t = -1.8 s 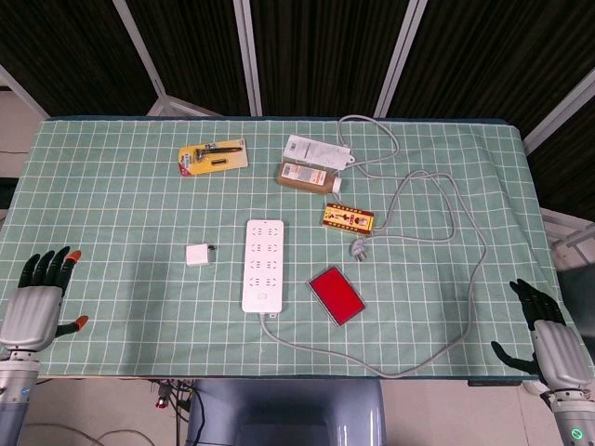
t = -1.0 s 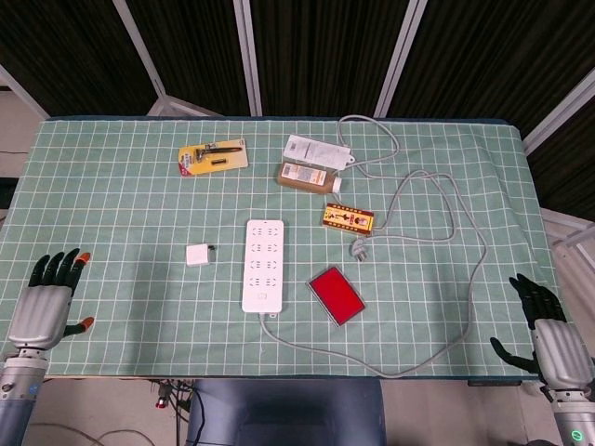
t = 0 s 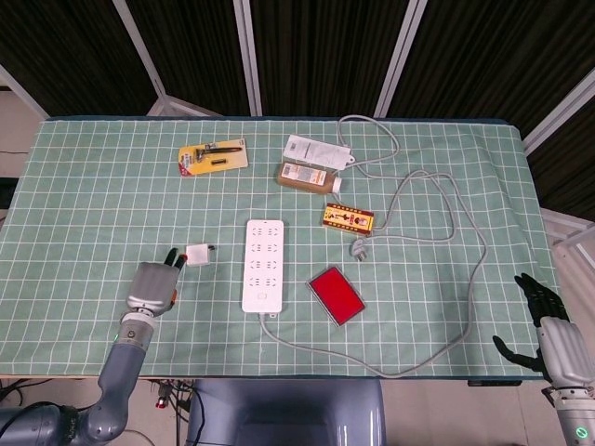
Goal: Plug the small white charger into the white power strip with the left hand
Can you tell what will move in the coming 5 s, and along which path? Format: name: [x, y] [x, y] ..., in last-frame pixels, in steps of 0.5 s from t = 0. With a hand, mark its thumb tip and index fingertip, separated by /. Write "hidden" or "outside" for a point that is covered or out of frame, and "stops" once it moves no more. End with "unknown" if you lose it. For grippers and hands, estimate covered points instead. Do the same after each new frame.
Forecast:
small white charger: [197, 255] [197, 255] [197, 255] [197, 255] [195, 267] [194, 267] [194, 267] [194, 267] [194, 267] [200, 267] [213, 267]
left robot hand: [175, 292]/[184, 256] [183, 292]/[193, 254] [187, 292]/[198, 256] [188, 295]/[198, 260] [185, 307]/[197, 275] [177, 307]/[185, 273] [164, 300]/[172, 268] [156, 295]/[164, 262] [168, 294]/[176, 261] [178, 294]/[186, 260] [190, 291]/[199, 258]

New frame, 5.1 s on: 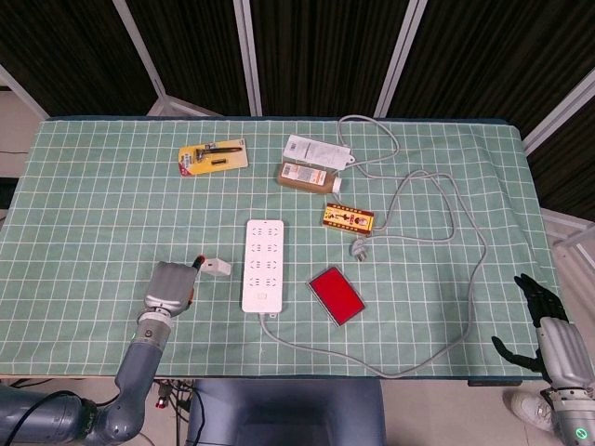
small white charger: [216, 268] [216, 268] [216, 268] [216, 268] [216, 268] [216, 267] [213, 255] [216, 241] hidden hidden hidden
left robot hand: [192, 290]/[202, 257] [191, 294]/[200, 247] [192, 286]/[203, 246] [206, 282]/[214, 252] [214, 281]/[220, 253] [213, 276]/[219, 254] [209, 265]/[215, 244] [212, 251]/[219, 232] [234, 243]/[243, 226] [251, 245]/[260, 229] [257, 248]/[265, 231]

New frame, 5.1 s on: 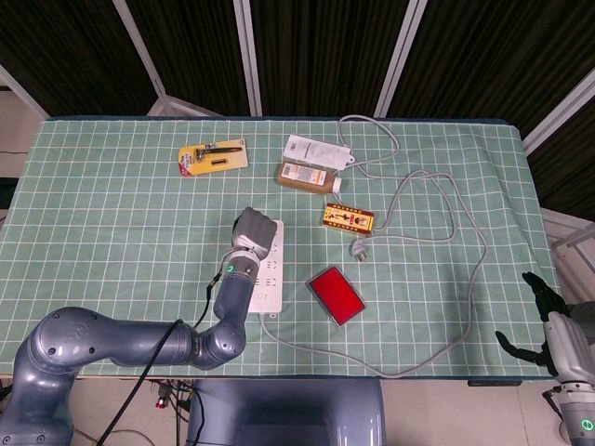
left robot hand: [258, 248]/[266, 231] [258, 249]/[267, 232] [256, 249]/[265, 232] [258, 250]/[265, 233] [258, 251]/[266, 234] [262, 252]/[269, 235] [264, 254]/[270, 235] [268, 253]/[276, 225] [267, 248]/[276, 216] [268, 248]/[264, 233] [282, 247]/[264, 240]

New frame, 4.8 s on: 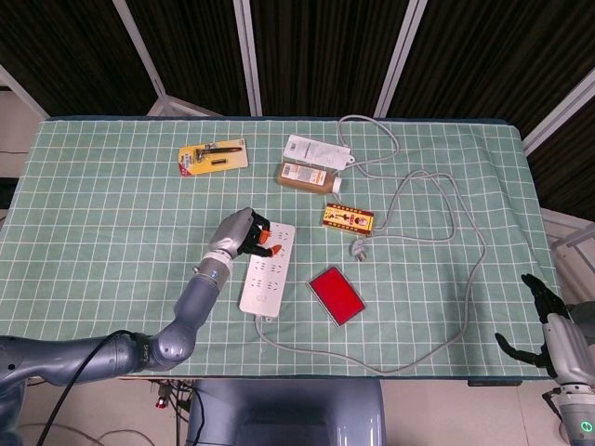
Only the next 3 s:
left robot hand: [280, 246]/[263, 240] [285, 247]/[266, 240] [291, 250]/[271, 243] [295, 253]/[276, 246] [285, 246]/[275, 231] [240, 247]/[241, 213] [123, 294]/[118, 229]

